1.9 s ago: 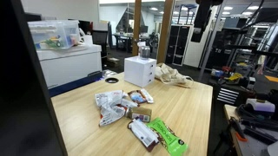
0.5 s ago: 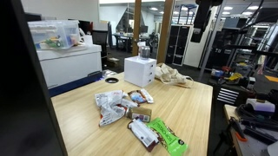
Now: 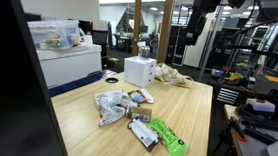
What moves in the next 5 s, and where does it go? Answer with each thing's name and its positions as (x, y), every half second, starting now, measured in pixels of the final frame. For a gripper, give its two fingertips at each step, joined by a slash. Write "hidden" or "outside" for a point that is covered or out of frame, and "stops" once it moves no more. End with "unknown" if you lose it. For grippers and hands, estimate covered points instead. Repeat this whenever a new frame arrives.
gripper: (193, 45)/(188, 45) (187, 49)/(180, 50) (186, 55)/(178, 56) (185, 56)/(176, 57) (185, 58)/(176, 58) (181, 61)/(172, 61) (174, 61)/(167, 62) (169, 61)/(163, 62) (169, 61)/(163, 62) (167, 61)/(161, 63) (164, 63)/(158, 65)

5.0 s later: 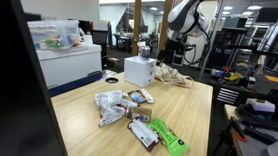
gripper: (164, 63)/(158, 65) (159, 64)/(152, 66) (159, 66)/(152, 68) (157, 66)/(150, 68) (155, 66)/(148, 68) (155, 68)/(149, 69) (156, 67)/(151, 69) stops

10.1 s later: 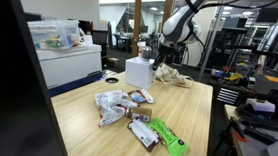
white three-drawer box: (141, 72) (142, 73) (143, 74) (143, 73) (142, 74) (143, 75) (143, 77) stops
clear glass jar: (147, 53) (149, 54) (154, 55) (162, 58) (154, 54) (156, 56) (157, 57) stops
gripper: (155, 70)/(154, 70) (157, 71)/(156, 72) (162, 74)/(161, 75) (162, 75)/(162, 76) (160, 69)/(159, 70) (161, 74)/(160, 74) (161, 75)/(161, 75) (163, 77)/(163, 78) (167, 81)/(166, 83) (168, 76)/(165, 80) (166, 73)/(162, 77)

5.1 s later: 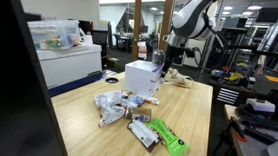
gripper: (165, 73)/(162, 77) (162, 76)/(161, 78) (162, 77)/(161, 78) (164, 78)/(164, 79) (167, 75)/(166, 79) (171, 64)/(170, 67) (171, 62)/(170, 63) (170, 65)/(170, 65) (168, 71)/(168, 71) (165, 69)/(165, 69) (164, 69)/(164, 69)

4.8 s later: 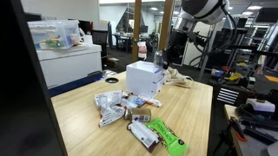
gripper: (165, 69)/(165, 69) (161, 66)/(161, 66) (159, 67)/(159, 67) (159, 68)/(159, 68) stops

